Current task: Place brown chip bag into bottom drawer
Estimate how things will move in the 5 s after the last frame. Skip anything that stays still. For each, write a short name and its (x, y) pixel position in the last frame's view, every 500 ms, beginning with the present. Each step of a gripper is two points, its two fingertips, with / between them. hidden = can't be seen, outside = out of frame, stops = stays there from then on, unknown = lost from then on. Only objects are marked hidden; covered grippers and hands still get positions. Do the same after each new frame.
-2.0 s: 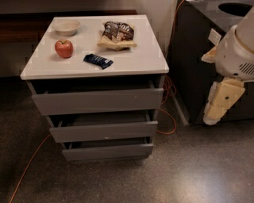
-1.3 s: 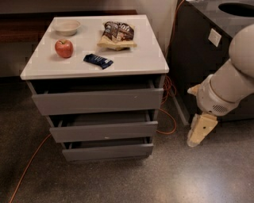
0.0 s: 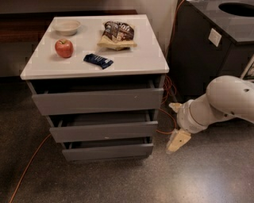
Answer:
robot gripper: (169, 105)/(168, 153) (155, 115)/(155, 159) (141, 124)/(142, 166) (135, 132)/(135, 171) (130, 135)/(130, 172) (127, 138)/(126, 172) (126, 141)/(124, 174) (125, 144)/(123, 176) (124, 144)/(121, 175) (125, 142)/(122, 172) (126, 141)/(122, 169)

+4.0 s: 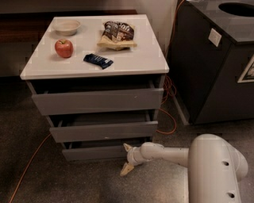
gray wooden drawer: (108, 135) (108, 135) (108, 135) (108, 135) (108, 136) (107, 137) (107, 138) (107, 138) (107, 139) stops
robot gripper: (124, 144)/(121, 175) (125, 142)/(122, 172) (126, 141)/(122, 169) (127, 141)/(123, 166) (126, 142)/(123, 161) (126, 144)/(124, 156) (126, 145)/(124, 154) (125, 146)/(123, 155) (125, 147)/(123, 156) stops

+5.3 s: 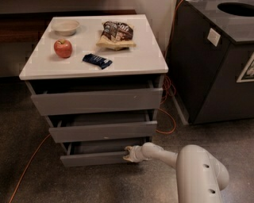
gray wooden drawer: (107, 141) (107, 141) (107, 141) (107, 141) (107, 141) (107, 141) (107, 142) (107, 142) (107, 143) (107, 145) (107, 146)
robot gripper: (125, 149)/(123, 158) (125, 149)/(123, 158) (125, 149)/(123, 158) (125, 149)/(123, 158) (125, 149)/(123, 158) (124, 149)/(123, 158) (124, 151)/(122, 159) (124, 151)/(122, 159) (124, 152)/(122, 160) (123, 153)/(122, 162) (123, 155)/(121, 164)

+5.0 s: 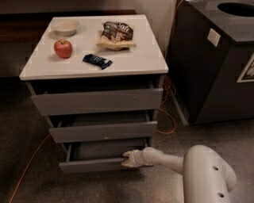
robot gripper: (123, 155)/(121, 164) (122, 156)/(121, 164) (121, 157)/(120, 165) (122, 151)/(116, 178) (119, 152)/(112, 180) (117, 158)/(115, 167) (119, 158)/(118, 160) (122, 154)/(121, 157) (124, 153)/(124, 155) stops

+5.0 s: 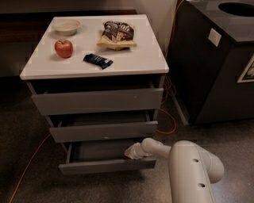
gray wooden drawer: (108, 147) (108, 149) (108, 151) (108, 157) (108, 160) (108, 163) (108, 167) stops
robot gripper: (125, 153)/(125, 155) (124, 154)/(124, 156) (123, 157)/(123, 159) (119, 164)/(119, 166) (117, 168)/(117, 170) (115, 172)/(115, 175) (114, 176)/(114, 179) (112, 176)/(112, 179) (112, 170)/(112, 173) (111, 165)/(111, 168) (111, 156)/(111, 160)

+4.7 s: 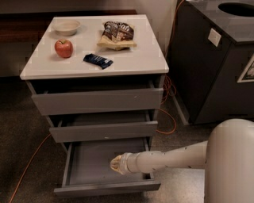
robot gripper: (111, 163)/(111, 166) (112, 153)/(112, 156) (112, 143)/(112, 146) (113, 134)/(113, 137) (113, 125)/(113, 128) (109, 111)/(116, 132) (106, 96)/(118, 135) (104, 84)/(120, 135) (106, 77)/(118, 129) (108, 64)/(115, 117) (111, 45)/(110, 96)

